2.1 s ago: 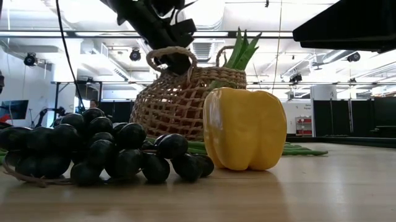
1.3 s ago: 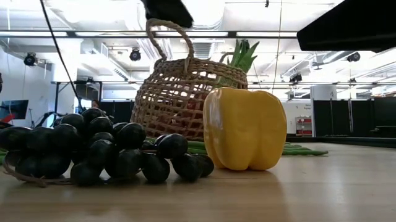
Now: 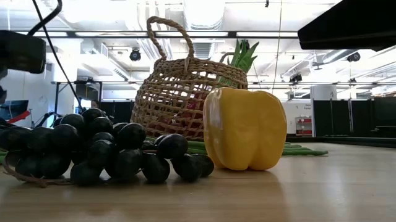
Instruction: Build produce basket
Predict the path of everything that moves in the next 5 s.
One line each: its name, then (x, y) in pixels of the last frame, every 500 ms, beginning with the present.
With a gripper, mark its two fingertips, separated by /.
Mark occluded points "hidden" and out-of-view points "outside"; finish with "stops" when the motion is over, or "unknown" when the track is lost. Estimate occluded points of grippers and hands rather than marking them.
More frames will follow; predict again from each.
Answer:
bundle of long green beans: (155, 150) (155, 150) (155, 150) (167, 108) (217, 65) (173, 125) (170, 147) (170, 147) (170, 147) (164, 133) (254, 62)
robot's left gripper: outside (28, 153)/(29, 147) (38, 168)/(37, 170) (98, 81)/(98, 82) outside (93, 102)/(93, 102) (65, 140)/(65, 146) (51, 133)/(53, 129) (42, 165)/(43, 169) (78, 119)/(78, 119) outside
robot's right gripper: (288, 59)/(292, 63) (286, 59)/(291, 64) (287, 56)/(291, 60) (289, 64)/(290, 70) (260, 74)/(268, 80) (261, 76)/(268, 80) (260, 78)/(267, 82) (261, 88)/(268, 90) (261, 87)/(268, 89) (287, 62)/(288, 68) (227, 81)/(238, 87)

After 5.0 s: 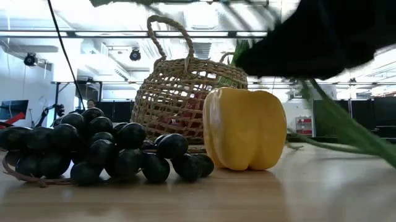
bundle of long green beans: (254, 62) (275, 71) (262, 73) (254, 74) (241, 59) (223, 38) (213, 32) (210, 31) (217, 15) (222, 17) (207, 67)
robot's left gripper: outside outside outside outside outside outside outside (169, 16)/(166, 8) outside (93, 30)/(88, 25) (91, 33)/(87, 27)
robot's right gripper: (227, 81)/(238, 87) (182, 27)/(199, 48) outside/(211, 13) (178, 12)/(187, 42) outside outside outside outside outside outside (173, 58)/(174, 59)

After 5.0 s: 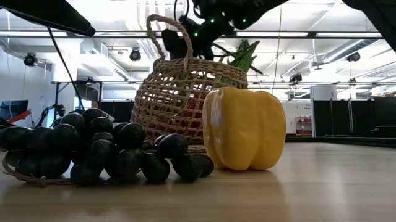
bundle of long green beans: (207, 67) (209, 74) (208, 71) (208, 69) (207, 67) (207, 68) (206, 70) (205, 73) (209, 79) (209, 80) (210, 83)
yellow bell pepper: (244, 129) (244, 129) (244, 129) (244, 129) (244, 129) (244, 129) (240, 129) (231, 100) (195, 2) (194, 85) (192, 93)
robot's left gripper: (91, 33)/(87, 27) (92, 32)/(87, 25) (92, 31)/(87, 24) (91, 34)/(87, 27) (92, 47)/(86, 43) (100, 54)/(97, 52) (104, 56)/(101, 53) (106, 57)/(104, 55) (107, 66)/(105, 66) (108, 65)/(106, 65) (109, 64)/(108, 63)
robot's right gripper: (173, 58)/(174, 59) (186, 68)/(195, 72) (207, 39)/(215, 45) (220, 27)/(223, 32) (289, 18)/(278, 34) (273, 110)/(262, 109) (237, 137)/(216, 129) (218, 102)/(204, 103) outside (187, 79)/(199, 82) (188, 69)/(202, 76)

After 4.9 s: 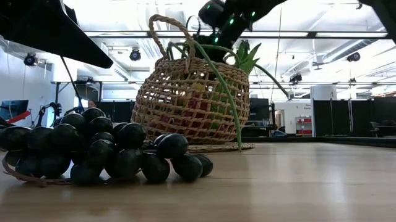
orange produce piece: hidden hidden hidden hidden hidden hidden (293, 39) (234, 49) (206, 64) (207, 81) (207, 89)
robot's left gripper: (109, 64)/(107, 63) (110, 64)/(108, 63) (111, 62)/(110, 60) (114, 59)/(112, 58) (115, 58)/(113, 56) (116, 59)/(114, 57) (119, 57)/(118, 55) (119, 57)/(118, 54) (119, 57)/(118, 53) (119, 57)/(118, 53) (109, 64)/(100, 58)
robot's right gripper: (185, 78)/(199, 84) (191, 24)/(204, 34) outside/(358, 17) outside outside outside (350, 117)/(321, 102) (187, 34)/(195, 35) (191, 78)/(203, 82) (193, 61)/(206, 68) (177, 19)/(188, 31)

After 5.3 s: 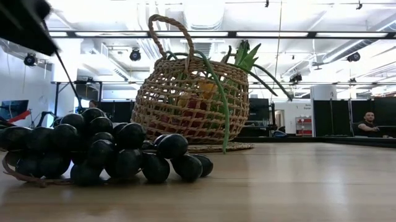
bunch of black grapes: (102, 150) (102, 150) (104, 135) (126, 93) (197, 9) (202, 32) (179, 75) (174, 88) (174, 93) stops
robot's left gripper: (54, 51)/(20, 33) (3, 123)/outside (31, 154)/(25, 155) (82, 7)/(82, 7) outside (195, 2)/(195, 2) (177, 50)/(177, 50) (181, 62)/(181, 62) (187, 63)/(192, 62) (166, 13)/(168, 7) (112, 23)/(108, 10)
robot's right gripper: outside/(205, 7) outside outside/(306, 6) outside outside/(368, 27) (362, 13)/(349, 40) (365, 35)/(351, 58) (357, 42)/(347, 64) (356, 43)/(346, 65) (364, 51)/(348, 75) outside/(371, 113)

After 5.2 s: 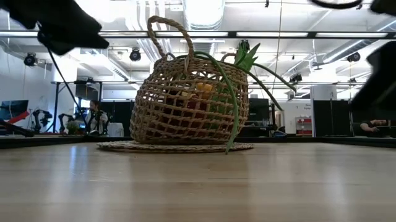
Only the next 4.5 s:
robot's left gripper: (106, 40)/(100, 25) (116, 46)/(113, 31) (120, 48)/(120, 47) (113, 67)/(113, 67) (103, 60)/(103, 60) (103, 63)/(103, 62) (101, 62)/(101, 62) (103, 72)/(103, 72) (105, 79)/(105, 79) (105, 84)/(105, 84)
robot's right gripper: (369, 130)/(344, 126) (292, 130)/(276, 125) (270, 97)/(270, 97) (298, 73)/(298, 73) (306, 71)/(306, 71) (311, 70)/(311, 70) (314, 73)/(314, 73) (309, 78)/(309, 78) stops

